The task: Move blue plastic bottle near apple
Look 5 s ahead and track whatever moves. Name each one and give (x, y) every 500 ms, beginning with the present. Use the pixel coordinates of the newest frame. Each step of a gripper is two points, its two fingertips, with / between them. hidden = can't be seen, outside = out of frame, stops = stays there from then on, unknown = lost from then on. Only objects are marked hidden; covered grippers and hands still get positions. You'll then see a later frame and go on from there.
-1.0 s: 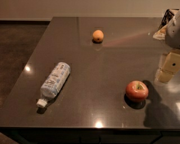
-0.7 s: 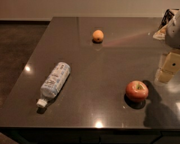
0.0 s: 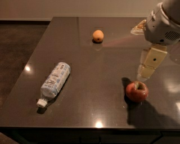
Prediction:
blue plastic bottle: (55, 84) (55, 84) (55, 84) (55, 84) (55, 84) (55, 84) (55, 84) (55, 84) (55, 84) (54, 82) (54, 78)
robot gripper: (141, 80)/(132, 32) (121, 83)/(105, 34) (105, 86)/(83, 41) (92, 91)/(63, 50) (78, 95)/(42, 59) (72, 96)/(35, 65) (67, 97)/(28, 72) (65, 97)/(29, 74) (64, 96)/(33, 76) (58, 92)/(42, 81) (56, 86)/(42, 77)

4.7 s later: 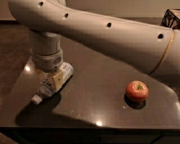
blue plastic bottle: (54, 82) (54, 76) (53, 68) (53, 58) (55, 54) (58, 54) (64, 59) (70, 63) (71, 68) (70, 70) (66, 71)
robot gripper: (57, 90)/(42, 81) (56, 84)/(42, 75) (56, 75)/(44, 64) (55, 65)/(45, 52) (56, 60)/(48, 48) (59, 61)/(51, 48) (64, 67)/(56, 54) (69, 72)/(61, 60) (70, 77)/(61, 65) (71, 81)/(59, 65) (74, 87)/(54, 61)

